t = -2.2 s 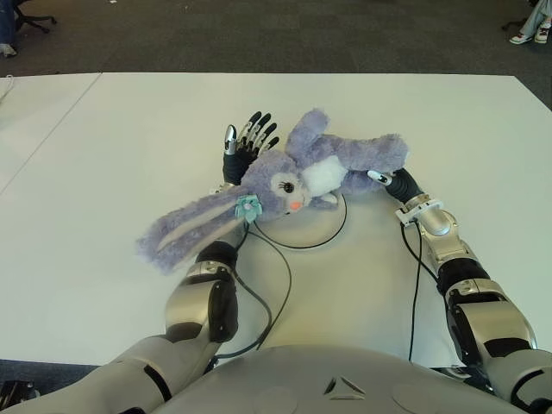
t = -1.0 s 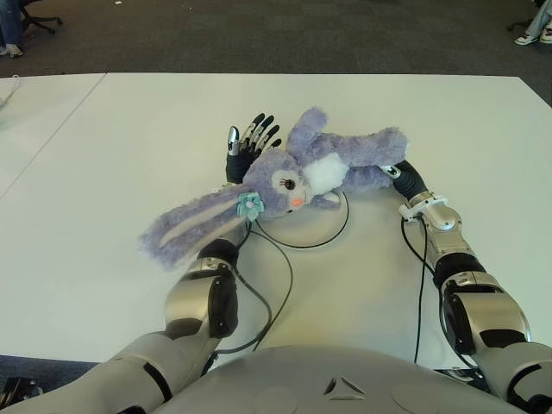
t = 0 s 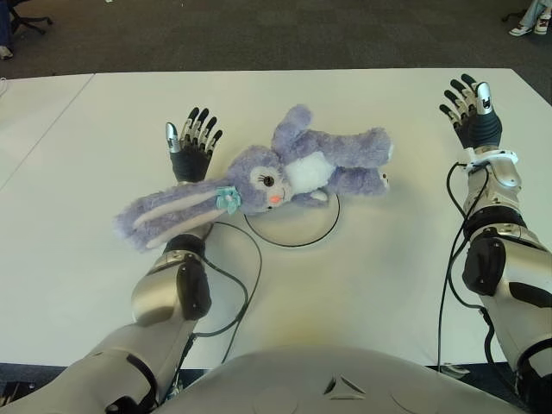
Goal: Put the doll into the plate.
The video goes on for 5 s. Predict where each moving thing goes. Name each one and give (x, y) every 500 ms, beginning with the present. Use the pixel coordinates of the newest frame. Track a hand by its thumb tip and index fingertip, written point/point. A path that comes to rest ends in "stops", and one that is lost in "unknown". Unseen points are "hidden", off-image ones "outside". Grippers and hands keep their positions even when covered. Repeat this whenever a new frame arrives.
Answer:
purple plush rabbit doll: (269, 174) (271, 173) (273, 172) (278, 171) (279, 171) (282, 175) (286, 179) stops
white plate with black rim: (292, 204) (293, 203) (295, 203) (300, 204) (301, 204) (302, 205) (304, 205) stops
left robot hand: (169, 123)/(196, 109) (161, 123)/(190, 109) (171, 120)/(198, 111) (205, 119)/(224, 118) (223, 120)/(236, 119) (247, 132)/(238, 121) (270, 145)/(239, 122) (271, 149)/(241, 124) (267, 148)/(237, 126) (258, 144)/(227, 126) (247, 137)/(219, 126)
right robot hand: (484, 84)/(464, 76) (466, 84)/(443, 76) (406, 108)/(390, 109) (389, 116)/(376, 121) (393, 118)/(379, 123) (383, 131)/(383, 124) (373, 143)/(386, 124) (373, 145)/(388, 124) (365, 141)/(383, 125) stops

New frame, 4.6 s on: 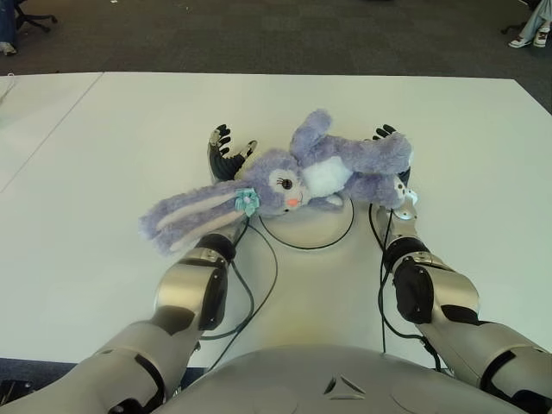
left robot hand: (254, 141)/(223, 126) (245, 136)/(217, 126) (245, 135)/(219, 127) (246, 135)/(221, 127) (247, 135)/(222, 127) (247, 135)/(223, 127) (248, 135)/(223, 127) (250, 137)/(223, 126) stops

